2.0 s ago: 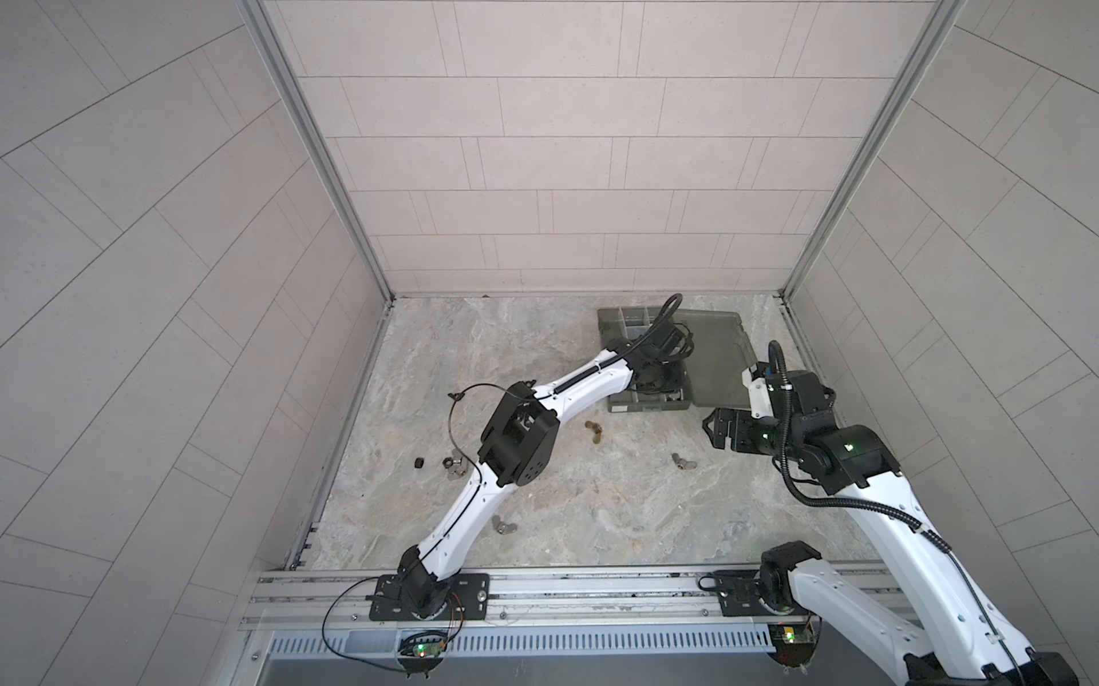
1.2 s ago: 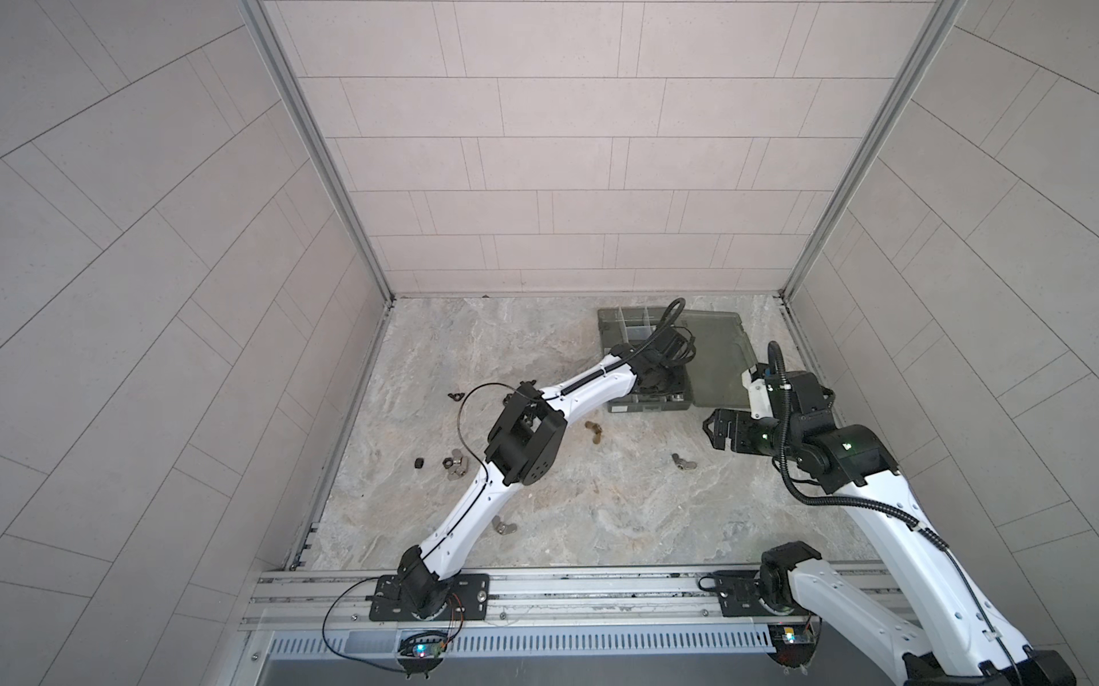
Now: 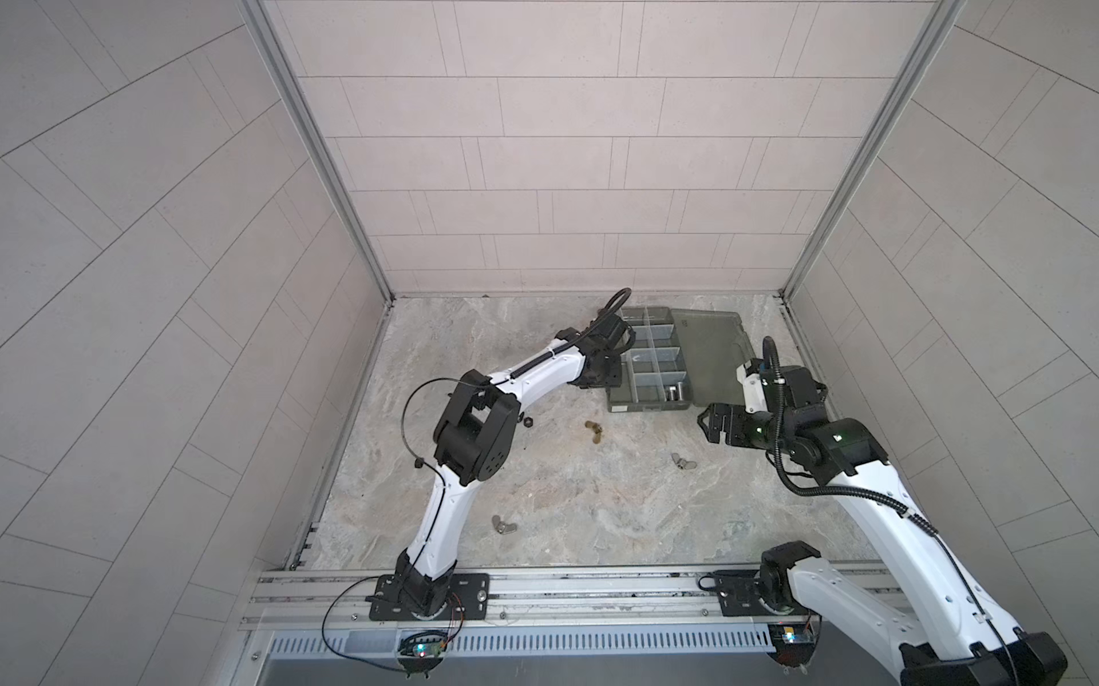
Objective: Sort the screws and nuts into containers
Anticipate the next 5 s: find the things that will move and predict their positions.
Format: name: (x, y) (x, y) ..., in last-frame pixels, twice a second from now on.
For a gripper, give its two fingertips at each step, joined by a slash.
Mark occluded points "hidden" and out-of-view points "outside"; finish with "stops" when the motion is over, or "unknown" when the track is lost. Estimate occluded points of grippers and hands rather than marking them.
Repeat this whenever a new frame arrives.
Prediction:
grey compartment box with open lid: (680, 360) (679, 360) (664, 359) (650, 358) stops
silver bolt: (673, 393) (670, 393) (651, 393) (634, 393) stops
left gripper: (599, 388)/(613, 386) (599, 396)/(610, 394) (582, 397)/(592, 395) (565, 396)/(575, 394) (560, 389)/(573, 387) (552, 407)/(563, 398) (540, 445)/(546, 424) (539, 460)/(545, 436) (535, 463)/(542, 440) (529, 466)/(536, 443) (527, 465)/(533, 444)
right gripper: (697, 418)/(709, 441) (696, 418)/(708, 441) (694, 417)/(707, 440) (689, 422)/(701, 443) (678, 439)/(686, 459) (673, 450)/(680, 468) (672, 454)/(680, 470) (671, 457)/(679, 469) (667, 457)/(673, 466) (661, 452)/(667, 461) (655, 440)/(660, 449)

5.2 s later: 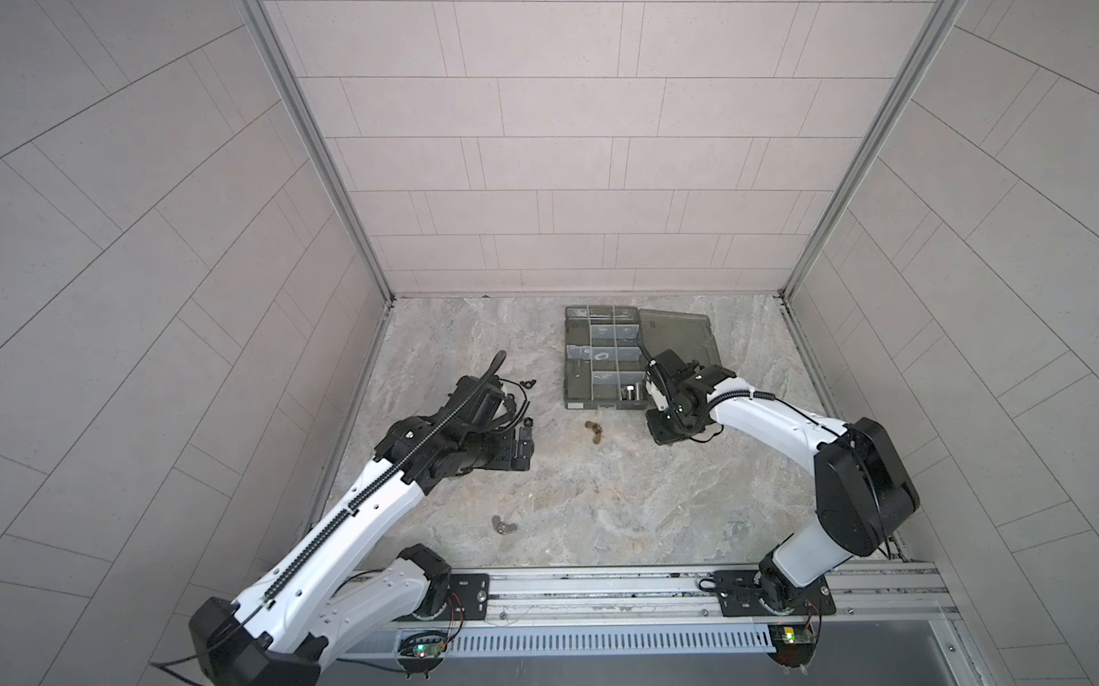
left gripper: (527, 465)/(532, 444) (524, 460)/(529, 438) (521, 454)/(526, 431) (519, 448)/(524, 427) (511, 459)/(517, 436) (489, 467)/(494, 440) (478, 442)/(477, 415) (474, 417)/(472, 392) (475, 414)/(475, 391) stops
right gripper: (653, 434)/(658, 442) (625, 406)/(630, 414) (604, 387)/(609, 394) (599, 386)/(607, 397) (595, 432)/(605, 447) (560, 498)/(575, 514) (523, 523)/(539, 538) (500, 528)/(514, 542) (496, 528)/(506, 538) (503, 524)/(509, 533) (543, 468)/(550, 477)

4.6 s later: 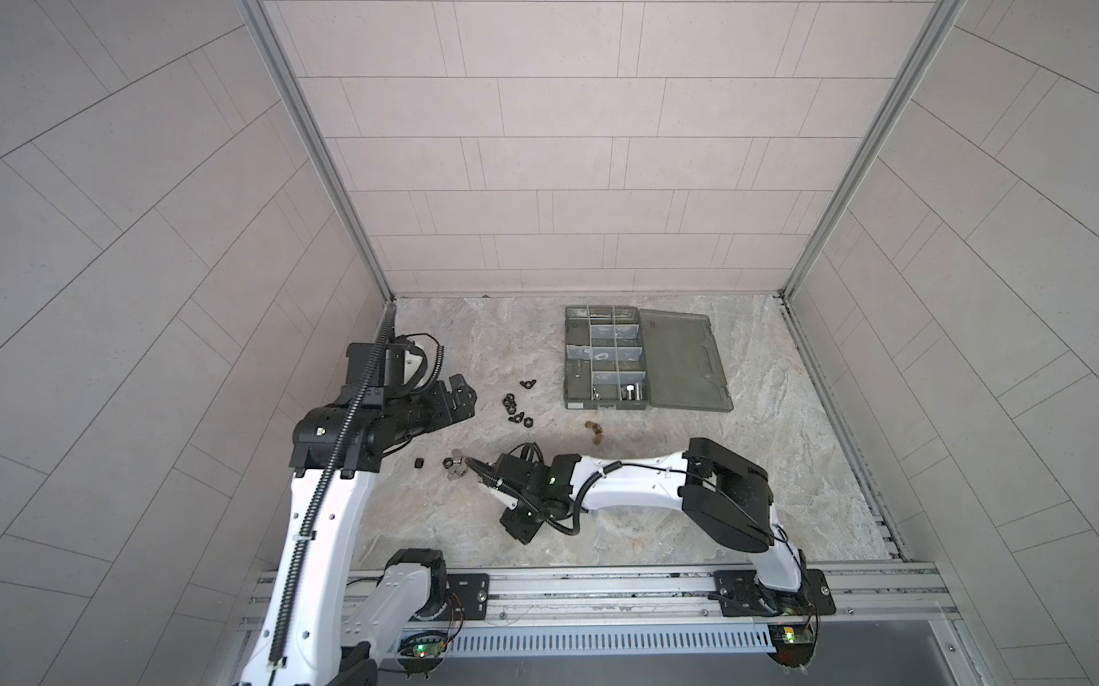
left gripper: (472, 413)/(474, 391) (478, 407)/(479, 386) (484, 401)/(487, 383) (488, 401)/(492, 386) (479, 434)/(486, 421) (466, 456)/(478, 442) (458, 466)/(472, 455) (454, 468)/(468, 459) (454, 464)/(465, 458) stops
right gripper: (505, 523)/(512, 532) (553, 454)/(560, 463) (588, 403)/(594, 411) (599, 388)/(606, 398) (595, 388)/(608, 405) (604, 426)/(620, 444) (610, 433)/(631, 453) stops

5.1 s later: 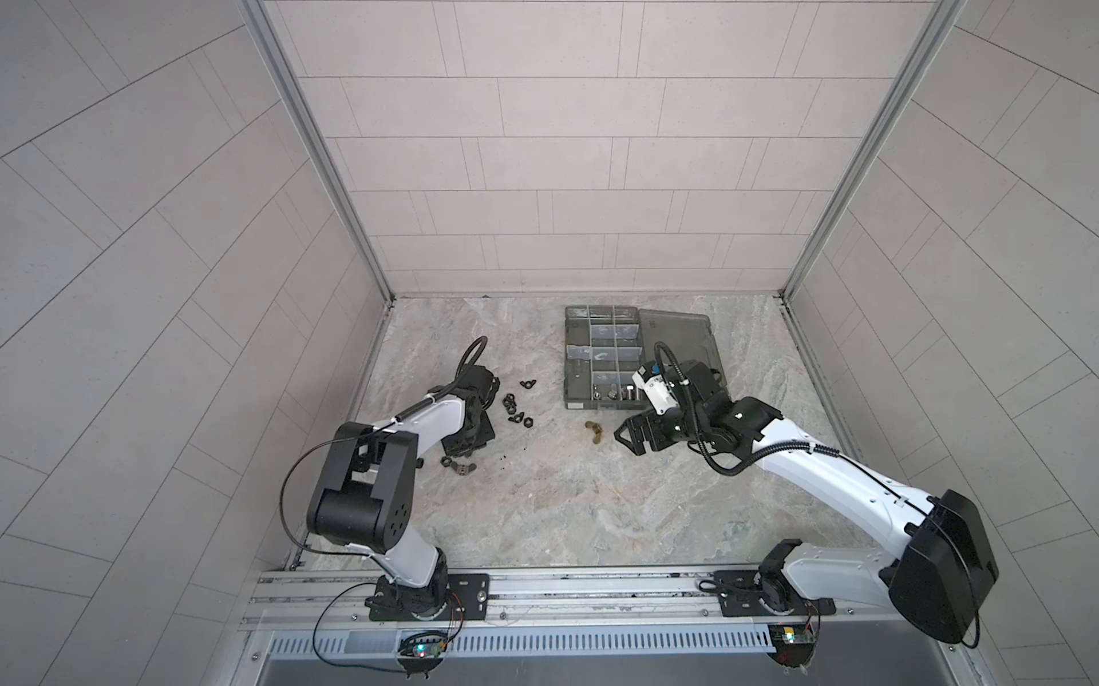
left gripper: (459, 456)/(465, 451) (481, 437)/(488, 434) (565, 396)/(572, 393) (598, 391)/(604, 388) (601, 393)/(611, 389) (539, 429)/(551, 425) (491, 464)/(505, 458) (472, 474)/(486, 466) (457, 481)/(470, 471) stops
right gripper: (615, 434)/(637, 454) (623, 427)/(646, 448) (644, 422)/(666, 444) (656, 422)/(677, 446) (659, 422)/(680, 446) (643, 430)/(667, 454) (629, 438)/(655, 462) stops

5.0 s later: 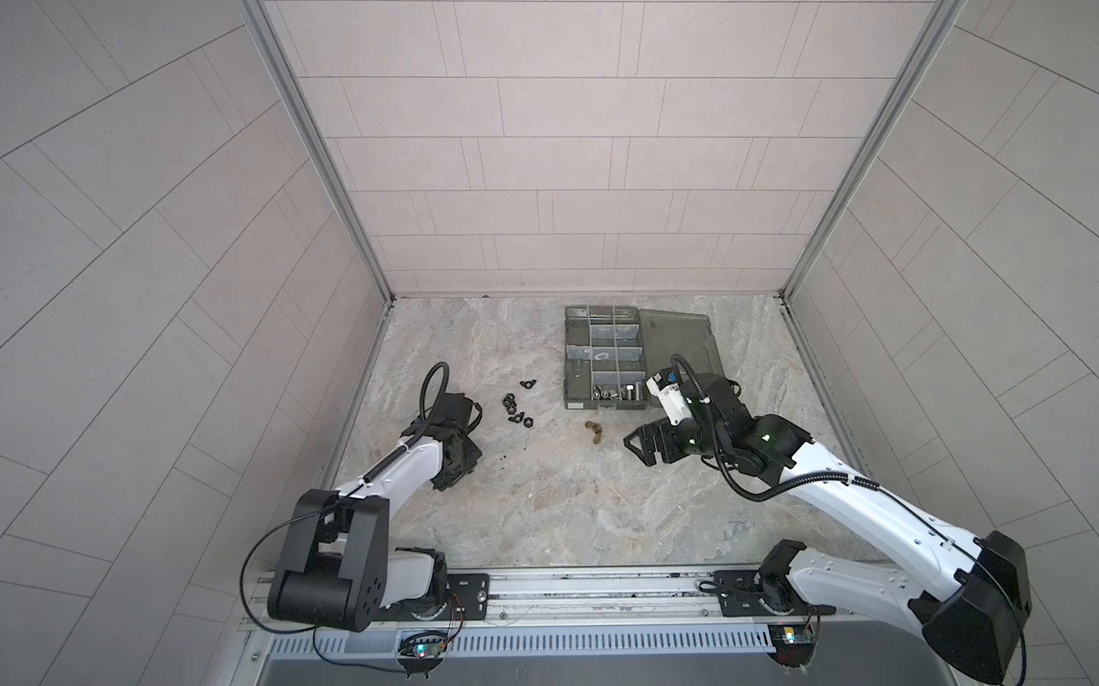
left gripper: (459, 473)/(467, 466) (466, 466)/(474, 460) (507, 436)/(515, 432) (570, 391)/(578, 388) (595, 391)/(604, 388) (598, 390)/(609, 385) (560, 425)/(574, 420) (515, 468)/(529, 463) (486, 448)/(500, 439) (470, 405)/(484, 396) (531, 382)/(543, 374)
right gripper: (623, 441)/(647, 465) (629, 440)/(654, 464) (641, 436)/(664, 461) (656, 431)/(677, 458) (661, 426)/(680, 452) (663, 424)/(681, 450) (666, 422)/(685, 448) (670, 430)/(689, 456) (666, 432)/(683, 456) (654, 434)/(673, 454) (646, 432)/(661, 449)

